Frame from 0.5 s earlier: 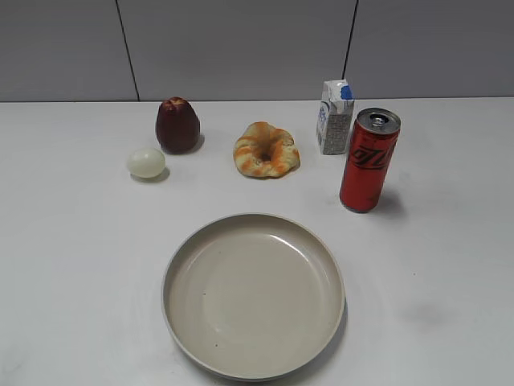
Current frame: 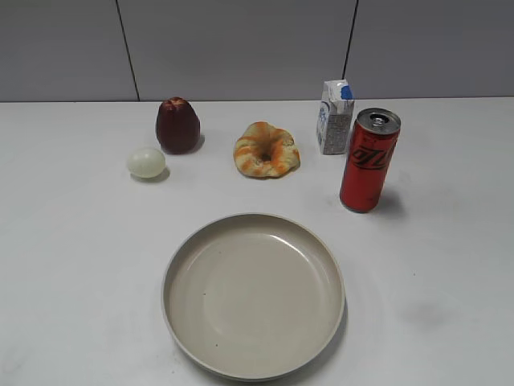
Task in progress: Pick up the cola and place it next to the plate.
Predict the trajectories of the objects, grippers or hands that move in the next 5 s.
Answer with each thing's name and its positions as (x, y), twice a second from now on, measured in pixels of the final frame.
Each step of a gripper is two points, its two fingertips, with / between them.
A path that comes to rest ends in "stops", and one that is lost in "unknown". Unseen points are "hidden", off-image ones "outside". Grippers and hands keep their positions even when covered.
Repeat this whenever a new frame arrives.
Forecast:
red cola can: (370, 160) (370, 160) (370, 160) (370, 160) (372, 160) (367, 149) (310, 141) (273, 160) (267, 166) stops
robot's right gripper: outside outside (425, 100)/(480, 90) (362, 101)/(407, 90) (353, 136)/(394, 126) (354, 136)/(388, 129) (287, 115)/(321, 105) (251, 152)/(282, 139) (241, 133)/(283, 117) (346, 28)/(405, 15) outside

